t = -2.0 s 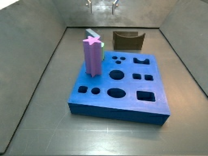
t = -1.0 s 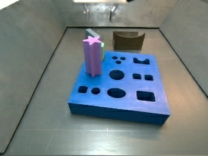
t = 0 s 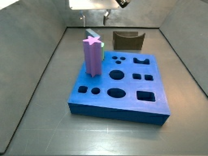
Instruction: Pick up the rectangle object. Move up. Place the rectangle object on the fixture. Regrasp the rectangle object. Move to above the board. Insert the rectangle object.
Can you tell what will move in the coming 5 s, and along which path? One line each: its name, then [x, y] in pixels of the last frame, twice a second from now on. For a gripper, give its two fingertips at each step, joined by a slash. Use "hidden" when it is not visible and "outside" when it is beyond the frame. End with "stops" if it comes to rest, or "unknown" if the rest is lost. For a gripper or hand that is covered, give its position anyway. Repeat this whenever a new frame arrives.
light blue rectangular block: [93, 36] [93, 36] [93, 36] [93, 36] [92, 36] [90, 36] [90, 34] [89, 27] [89, 20] [88, 11] [87, 2]
gripper: [104, 26]/[86, 27] [106, 34]/[90, 35] [103, 38]/[86, 40] [94, 40]/[85, 41] [93, 41]/[85, 42] [94, 41]/[86, 42] [92, 39]/[85, 40] [92, 33]/[85, 34] [92, 24]/[84, 25] [92, 13]/[83, 14] [91, 1]/[81, 1]

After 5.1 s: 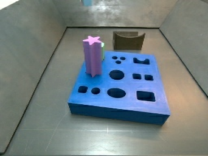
light blue rectangular block: [87, 1] [95, 12] [106, 9] [118, 7] [126, 3] [130, 0] [129, 0] [130, 5] [129, 19] [130, 29] [129, 32]
gripper: [91, 2]/[82, 3] [101, 15]/[91, 15] [112, 21]/[102, 21] [122, 20]/[112, 20] [131, 3]/[121, 3] [135, 2]/[126, 2] [135, 2]/[125, 2] [134, 12]/[125, 11] [133, 28]/[124, 27] [133, 37]/[124, 37] [139, 31]/[121, 31]

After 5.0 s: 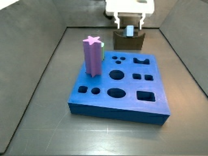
gripper: [139, 31]/[121, 31] [142, 17]/[122, 17] [146, 7]/[124, 5] [150, 2]/outside [149, 2]/outside [148, 2]/outside [147, 2]/outside [147, 2]/outside [147, 0]/outside outside outside

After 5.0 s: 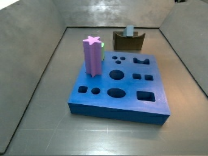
light blue rectangular block: [129, 32] [129, 32] [129, 32] hidden hidden hidden hidden [136, 13] [139, 4] hidden hidden
gripper: outside outside [142, 6]/[120, 5] [138, 22]/[118, 22] [137, 33]/[118, 34] [137, 34]/[119, 35] [134, 32]/[126, 32] [141, 15]/[132, 14] outside outside outside

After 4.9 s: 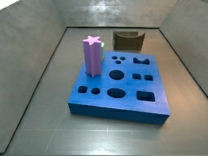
light blue rectangular block: hidden hidden hidden hidden hidden [98, 24] [98, 25] [98, 24] [97, 3] [99, 1] [100, 14]
blue board with shaped holes: [119, 86] [119, 86] [119, 86] [119, 87] [119, 88] [119, 89] [119, 91] stops
purple star peg: [93, 57] [93, 57] [93, 57] [93, 57] [92, 59] [91, 60] [90, 62] stops
green peg: [99, 52] [99, 52] [99, 52] [99, 52] [98, 53] [97, 54] [95, 55] stops
gripper: outside outside outside outside [110, 17]/[94, 15] [108, 21]/[92, 19] [108, 22]/[91, 20] [108, 19]/[91, 18] outside outside [112, 5]/[92, 2]

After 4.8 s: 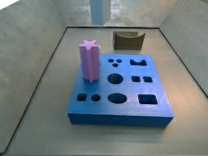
light blue rectangular block: [100, 2] [99, 32] [109, 37] [122, 41] [143, 40] [160, 39] [173, 39] [170, 41] [167, 44] [164, 47] [160, 58]
gripper: outside [111, 27]/[90, 24] [112, 39]/[91, 36] [137, 37]/[115, 35] [157, 36]/[135, 33] [175, 35]/[152, 32] [188, 36]/[165, 32] [183, 39]/[163, 34] [177, 42]/[162, 36] [171, 45]/[161, 38] [163, 62]/[155, 53]

